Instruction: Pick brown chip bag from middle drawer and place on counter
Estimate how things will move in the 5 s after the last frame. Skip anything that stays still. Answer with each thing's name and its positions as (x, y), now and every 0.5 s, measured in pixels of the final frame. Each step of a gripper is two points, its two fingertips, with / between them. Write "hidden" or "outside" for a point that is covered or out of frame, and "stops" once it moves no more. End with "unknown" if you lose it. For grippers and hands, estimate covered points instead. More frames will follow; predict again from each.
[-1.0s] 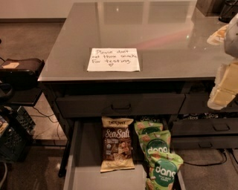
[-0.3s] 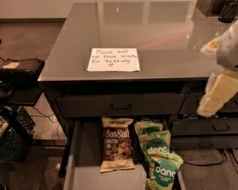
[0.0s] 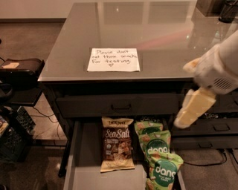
robot gripper: (178, 125)/(184, 68) (147, 142)/(156, 91) (139, 148)/(147, 99) (138, 148)/(147, 100) (130, 150)/(141, 107) (122, 153)/(136, 114) (120, 156)/(134, 119) (119, 158)/(133, 123) (120, 159)/(133, 125) (118, 158)/(132, 124) (118, 155)/(131, 124)

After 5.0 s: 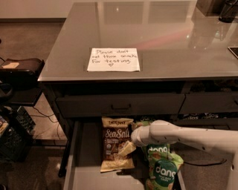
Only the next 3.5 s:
brown chip bag: (117, 145) (117, 145) (117, 145) (116, 146) (115, 147) (116, 148) (116, 146) (121, 141)
robot gripper: (118, 155)/(131, 124) (117, 154)/(131, 124) (116, 152)/(130, 124) (116, 148)/(127, 128) (117, 145)/(125, 131) (118, 142)/(124, 136) (120, 142)/(125, 137) (125, 138)/(131, 133)

